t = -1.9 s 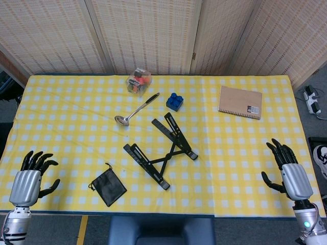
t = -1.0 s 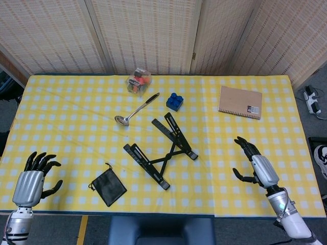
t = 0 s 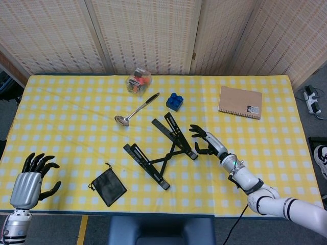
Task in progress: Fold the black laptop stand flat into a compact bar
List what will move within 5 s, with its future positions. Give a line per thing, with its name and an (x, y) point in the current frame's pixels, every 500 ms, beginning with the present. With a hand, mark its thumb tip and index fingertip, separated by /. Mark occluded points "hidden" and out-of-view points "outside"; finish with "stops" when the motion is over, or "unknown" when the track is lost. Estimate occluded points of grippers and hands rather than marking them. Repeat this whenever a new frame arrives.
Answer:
black folding laptop stand: (160, 152) (160, 152) (155, 162) (143, 175) (142, 180) (142, 180) (141, 180) (141, 184) (141, 185) (140, 186) (138, 190)
black drawstring pouch: (109, 187) (109, 187) (109, 187) (108, 187) (108, 188) (108, 188) (108, 188) (107, 189) (107, 189) (106, 189) (102, 194)
left robot hand: (60, 182)/(59, 167) (61, 182)/(59, 167) (62, 182)/(61, 167) (63, 182)/(63, 167) (65, 181)/(65, 166) (75, 179)/(76, 161) (74, 179)/(75, 154) (75, 180)/(76, 153) (76, 181)/(76, 154) stops
right robot hand: (196, 143)/(192, 136) (189, 151)/(181, 138) (185, 166)/(174, 152) (179, 185)/(169, 174) (182, 200)/(177, 175) (181, 181)/(178, 156) (166, 180)/(159, 158) (175, 206)/(159, 185) (176, 212)/(160, 194) (171, 208)/(162, 198) (173, 208)/(162, 197)

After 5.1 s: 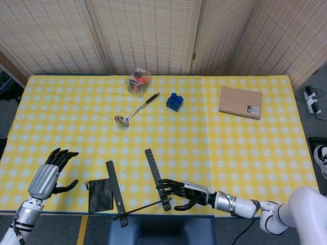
black folding laptop stand: (138, 191) (138, 191) (138, 191) (138, 191) (138, 191) (139, 190) (142, 189) (143, 185) (143, 173) (142, 159) (130, 153)
left robot hand: (78, 181)/(79, 154) (81, 181)/(82, 152) (89, 197)/(100, 165) (101, 216)/(121, 183) (111, 227)/(134, 194) (122, 229)/(143, 194) (127, 217)/(139, 199) (125, 207)/(131, 195) (121, 195)/(127, 184) (121, 178)/(130, 167) (113, 176)/(127, 154)
right robot hand: (174, 208)/(161, 196) (183, 194)/(169, 176) (193, 183)/(178, 161) (198, 176)/(184, 154) (198, 174)/(185, 152) (199, 173)/(186, 152) (200, 173)/(187, 152) (201, 172)/(188, 152) (202, 172)/(189, 151) (203, 172)/(190, 152) (200, 173)/(188, 154)

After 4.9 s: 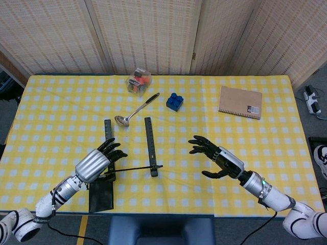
black folding laptop stand: (131, 152) (129, 157) (129, 157) (129, 157) (128, 157) (129, 161) (132, 166) stops
left robot hand: (113, 176)/(127, 156) (111, 176)/(126, 149) (99, 182)/(112, 146) (102, 178)/(111, 142) (103, 174)/(106, 137) (100, 174)/(103, 138) (99, 176)/(103, 140) (98, 182)/(105, 157) (103, 180)/(110, 167) (104, 178)/(108, 170) (103, 177)/(106, 170)
right robot hand: (202, 172)/(190, 153) (195, 177)/(182, 158) (191, 179)/(181, 156) (169, 180)/(163, 152) (154, 183)/(150, 154) (158, 199)/(150, 168) (161, 208)/(147, 175) (169, 198)/(154, 161) (172, 194)/(158, 156) (173, 192)/(160, 155) (173, 192)/(161, 155)

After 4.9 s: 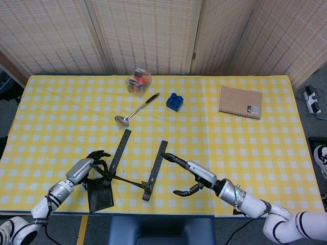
left robot hand: (103, 177)/(106, 170) (102, 177)/(105, 169) (103, 176)/(106, 169) (100, 177)/(104, 155) (94, 176)/(97, 147) (91, 174)/(92, 145) (90, 172)/(91, 142) (94, 165)/(101, 141) (98, 157)/(110, 133) (103, 160)/(118, 136) (108, 166)/(124, 142)
right robot hand: (173, 192)/(161, 155) (174, 191)/(162, 155) (174, 191)/(163, 154) (176, 197)/(163, 163) (166, 202)/(153, 170) (154, 190)/(147, 157) (166, 164)/(169, 132) (183, 163)/(183, 129) (181, 181)/(171, 153) (181, 183)/(169, 157) (183, 182)/(172, 155)

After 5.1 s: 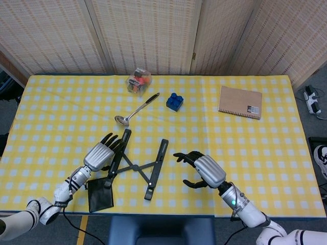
black folding laptop stand: (136, 166) (146, 167) (147, 167) (147, 167) (147, 167) (147, 167) (147, 167) (147, 167) (145, 167) (144, 167) (143, 168)
left robot hand: (109, 167)/(125, 143) (120, 173)/(136, 148) (115, 158)/(130, 133) (123, 156)/(136, 130) (123, 157)/(136, 131) (123, 157)/(136, 131) (122, 158)/(136, 132) (123, 158)/(135, 132) (125, 160)/(138, 134) (128, 162)/(142, 136) (130, 163)/(145, 137)
right robot hand: (183, 181)/(173, 155) (184, 180)/(175, 154) (188, 179)/(175, 156) (182, 174)/(174, 162) (175, 176)/(171, 166) (168, 176)/(162, 169) (171, 176)/(166, 168) (169, 176)/(164, 168) (164, 176)/(159, 168) (158, 175)/(152, 168) (154, 177)/(147, 169)

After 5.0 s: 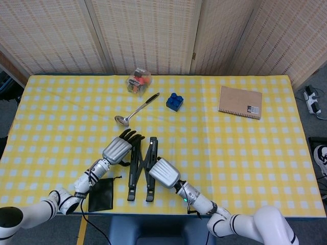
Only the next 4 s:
left robot hand: (130, 163)/(145, 137) (118, 158)/(128, 129) (114, 157)/(123, 128) (110, 157)/(117, 127) (107, 158)/(113, 127) (106, 158)/(112, 127) (106, 156)/(111, 125) (95, 153)/(96, 121) (72, 154)/(66, 121)
right robot hand: (154, 177)/(147, 169) (151, 181)/(137, 171) (149, 181)/(132, 173) (148, 181)/(128, 174) (145, 181)/(126, 175) (144, 181)/(129, 175) (147, 178)/(132, 171) (167, 168)/(155, 150) (223, 162)/(214, 133)

